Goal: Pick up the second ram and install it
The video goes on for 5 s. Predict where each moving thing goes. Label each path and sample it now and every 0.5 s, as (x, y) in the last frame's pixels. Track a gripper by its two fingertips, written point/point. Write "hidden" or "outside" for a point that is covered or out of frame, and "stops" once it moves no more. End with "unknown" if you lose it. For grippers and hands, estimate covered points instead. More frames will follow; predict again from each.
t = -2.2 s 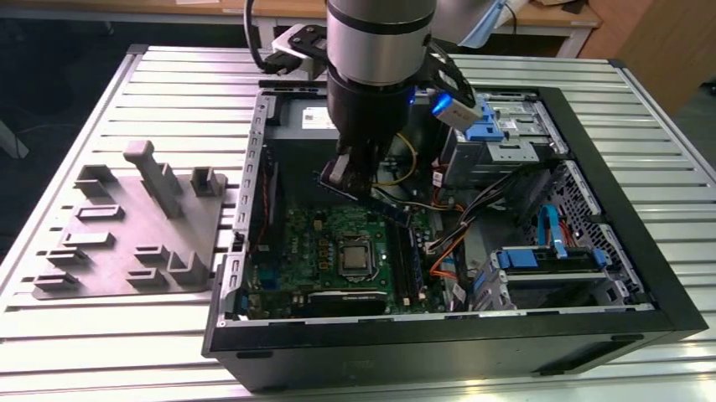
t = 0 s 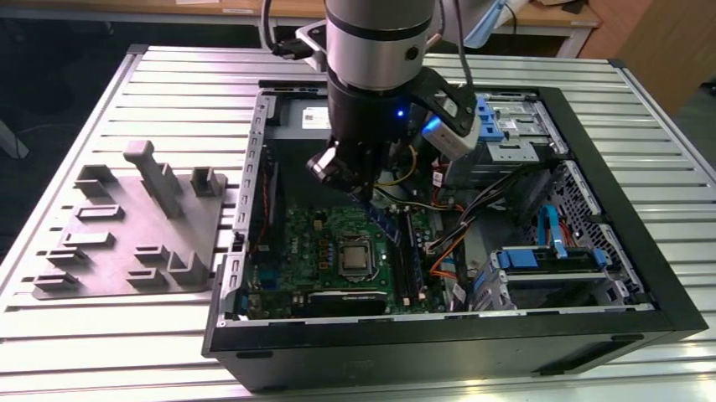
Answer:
blue RAM stick: (367, 208) (367, 208) (367, 208) (367, 208) (366, 209) (366, 209) (367, 209) (368, 209) (369, 210) (373, 210) (385, 213)
gripper: (362, 196)/(361, 196) (363, 197)/(362, 197) (363, 197)/(362, 198) (364, 198)/(363, 198) (364, 199)/(363, 199) (364, 200)/(363, 200) (365, 200)/(364, 201) (365, 201)/(364, 201) (366, 201)/(365, 201) (371, 202)/(370, 202) (382, 202)/(381, 203)

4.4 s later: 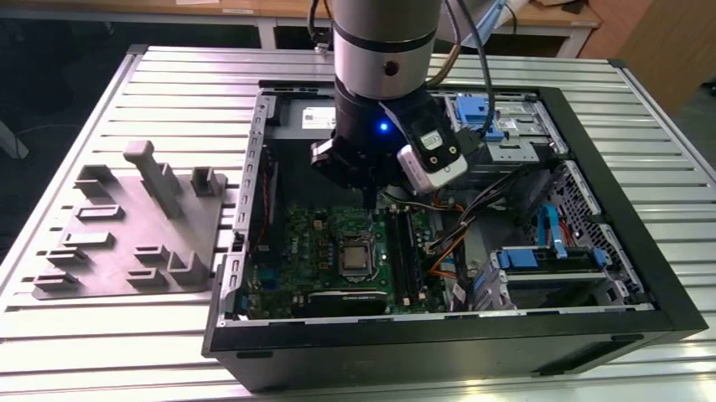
blue RAM stick: (370, 210) (383, 213) (395, 216) (402, 218) (404, 220) (405, 224) (407, 230) (407, 235) (407, 239) (406, 242) (406, 245)
gripper: (369, 202)/(368, 202) (379, 202)/(378, 202) (394, 203)/(393, 203) (402, 204)/(401, 204) (402, 204)/(401, 205) (402, 210)/(401, 210) (403, 216)/(402, 216) (406, 220)/(405, 220) (405, 226)/(404, 226) (404, 231)/(403, 231) (403, 234)/(402, 234)

